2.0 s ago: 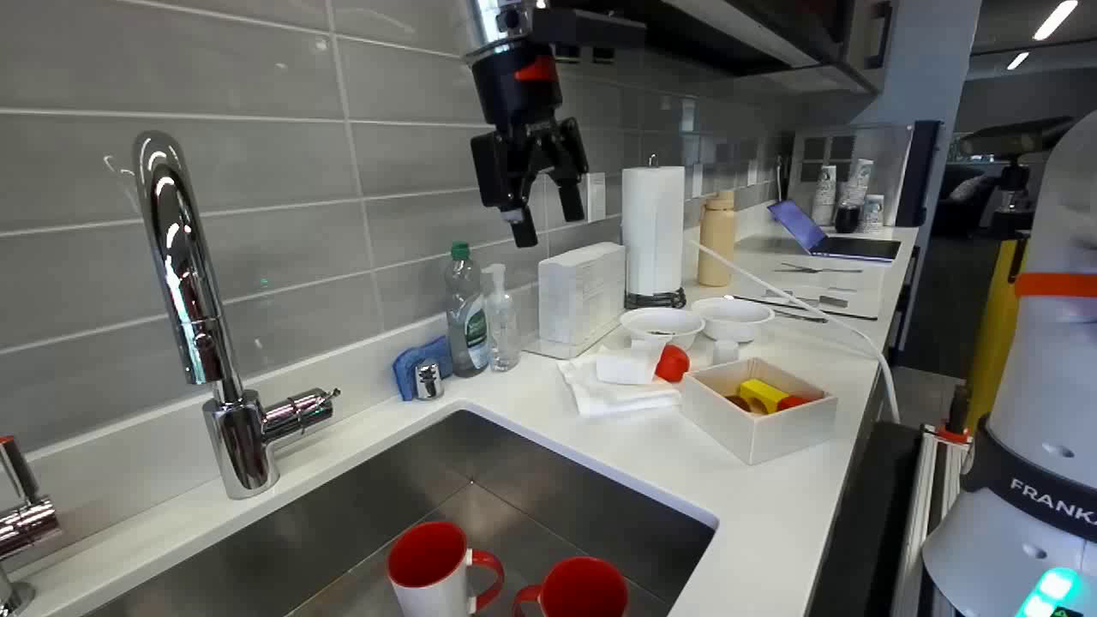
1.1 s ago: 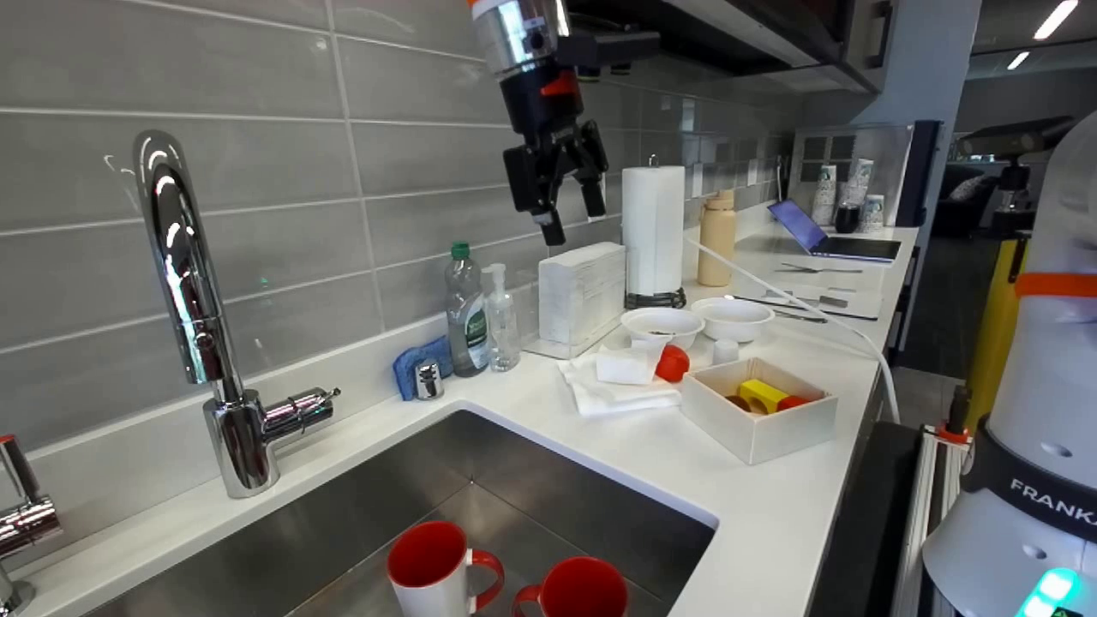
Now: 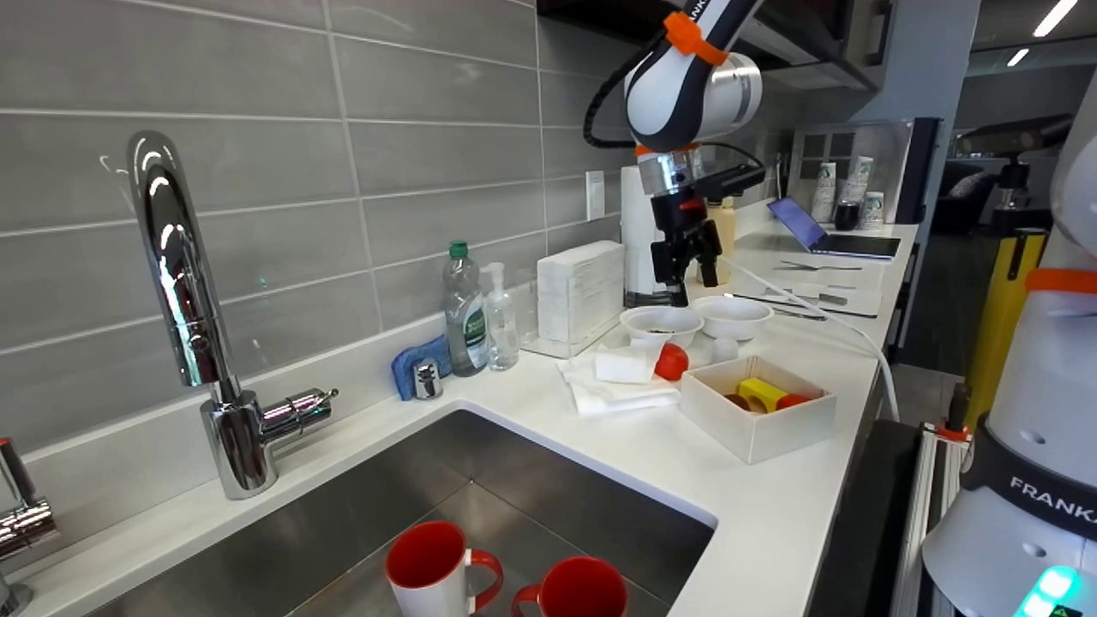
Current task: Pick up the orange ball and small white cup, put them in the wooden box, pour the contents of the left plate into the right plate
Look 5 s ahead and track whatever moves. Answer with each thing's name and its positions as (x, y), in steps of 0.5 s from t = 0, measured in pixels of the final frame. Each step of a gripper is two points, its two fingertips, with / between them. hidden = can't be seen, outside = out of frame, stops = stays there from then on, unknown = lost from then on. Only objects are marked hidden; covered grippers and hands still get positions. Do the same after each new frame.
orange ball: (670, 363) (670, 363) (670, 363) (668, 362) (665, 361) (684, 349) (727, 324) (767, 306) (761, 376) (758, 413) (758, 413)
gripper: (711, 286)/(684, 305) (706, 325)/(681, 346) (698, 339)/(673, 363) (696, 362)/(683, 373) (683, 363)/(679, 366) (667, 358)/(664, 361) (707, 326)/(704, 328) (802, 299)/(800, 301) (804, 319)/(791, 332) (762, 282)/(733, 311) (764, 294)/(730, 323)

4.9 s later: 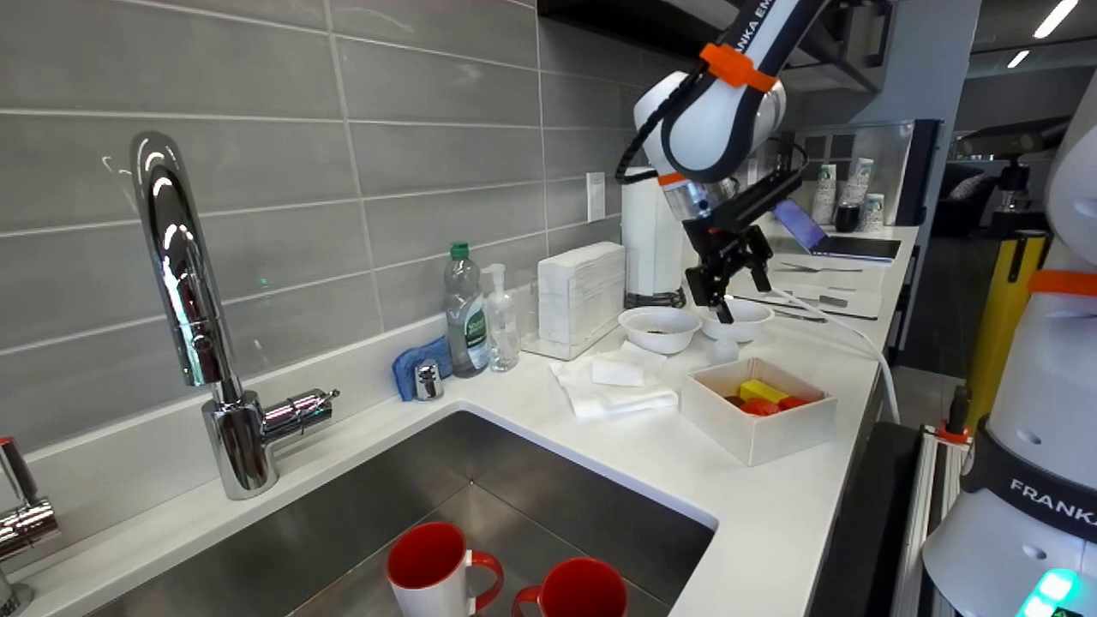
small white cup: (725, 353) (725, 353) (725, 353) (725, 353) (725, 353) (714, 350) (698, 326) (730, 333) (744, 348) (734, 376) (727, 387)
gripper: (763, 288)/(730, 319) (755, 325)/(717, 351) (743, 340)/(703, 362) (743, 338)/(703, 358) (732, 353)/(711, 363) (719, 355)/(703, 361) (704, 324)/(688, 329) (729, 331)/(713, 337) (761, 348)/(744, 356) (742, 344)/(706, 360) (703, 303)/(661, 322)

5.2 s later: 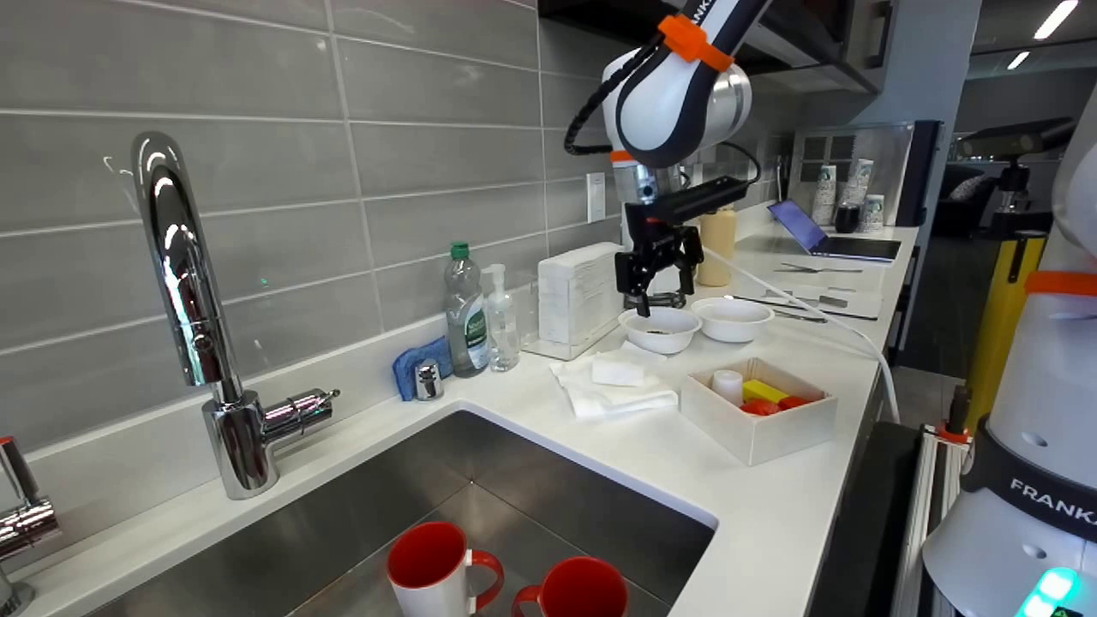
white bowl: (660, 329) (660, 329) (660, 329) (659, 328) (656, 323) (665, 312) (666, 308) (641, 325) (615, 334) (626, 308) (660, 286)
white bowl: (732, 319) (732, 319) (732, 319) (732, 319) (732, 319) (733, 318) (730, 319) (716, 325) stops
gripper: (686, 293)/(647, 314) (663, 299)/(627, 323) (645, 308)/(610, 331) (634, 323)/(615, 336) (626, 329)/(626, 329) (638, 312)/(638, 312) (636, 296)/(636, 296) (611, 318)/(611, 318) (581, 326)/(581, 326) (591, 294)/(591, 294) (633, 271)/(633, 271)

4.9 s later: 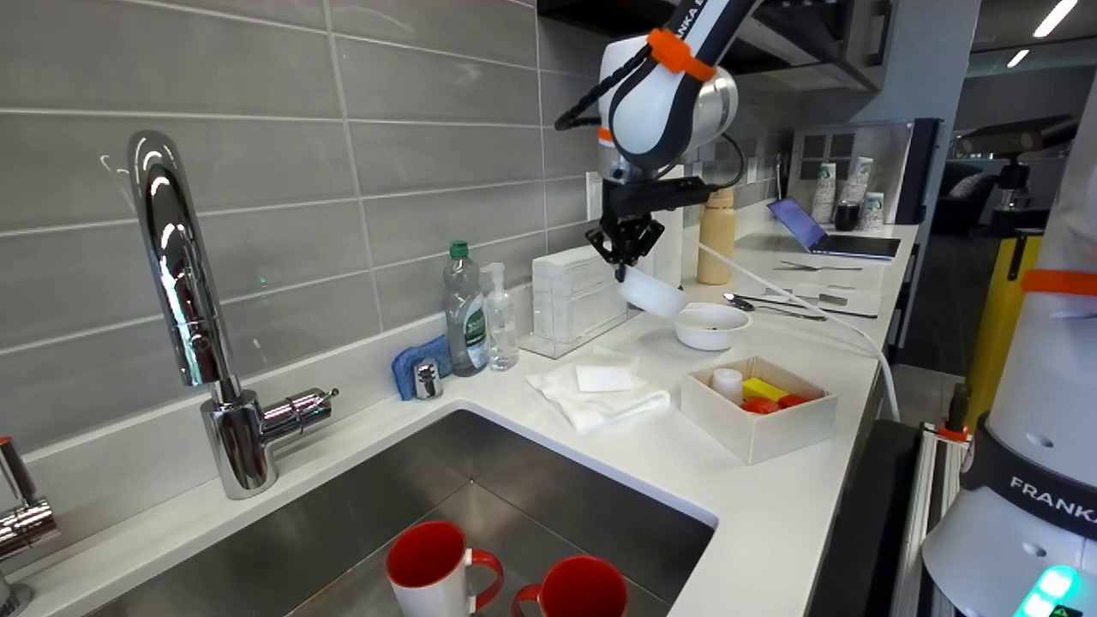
white bowl: (653, 291) (679, 274) (679, 276) (690, 267) (692, 263) (683, 266) (683, 272) (692, 282) (691, 286) (691, 282) (690, 266)
gripper: (623, 279)/(623, 279) (650, 256)/(650, 256) (650, 256)/(650, 256) (654, 246)/(654, 246) (680, 238)/(680, 238) (661, 244)/(661, 244) (651, 245)/(651, 245) (662, 264)/(662, 264) (661, 269)/(661, 269) (663, 266)/(663, 266) (661, 244)/(661, 244)

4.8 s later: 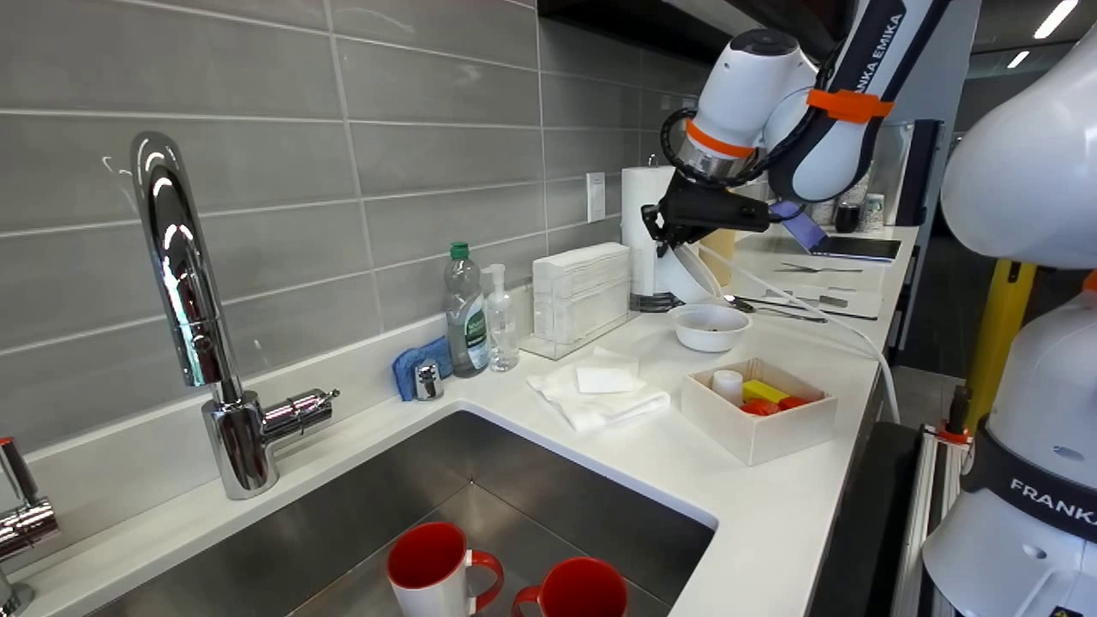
white bowl: (689, 274) (691, 253) (687, 259) (683, 267) (674, 270) (672, 269) (674, 265) (671, 259) (667, 250) (667, 237) (666, 226)
gripper: (662, 254)/(662, 254) (667, 230)/(667, 230) (670, 233)/(670, 233) (666, 241)/(666, 241) (660, 244)/(660, 244) (660, 240)/(660, 240) (667, 232)/(667, 232) (663, 230)/(663, 230) (661, 217)/(661, 217) (663, 205)/(663, 205) (662, 199)/(662, 199)

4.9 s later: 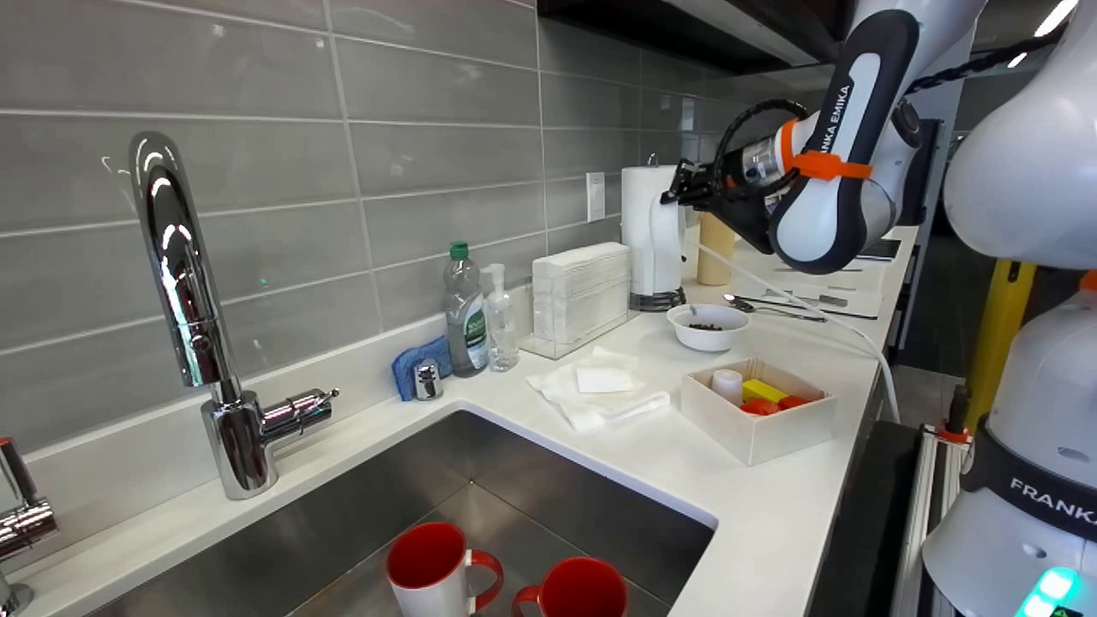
white bowl: (667, 228) (664, 220) (662, 214) (667, 229) (677, 258) (674, 280) (667, 284) (657, 287) (643, 304) (648, 332) (646, 350)
gripper: (663, 201)/(663, 201) (661, 195)/(661, 195) (655, 184)/(655, 184) (659, 198)/(659, 198) (668, 228)/(668, 228) (661, 255)/(661, 255) (639, 259)/(639, 259) (635, 271)/(635, 271) (614, 291)/(614, 291) (618, 321)/(618, 321) (632, 318)/(616, 328)

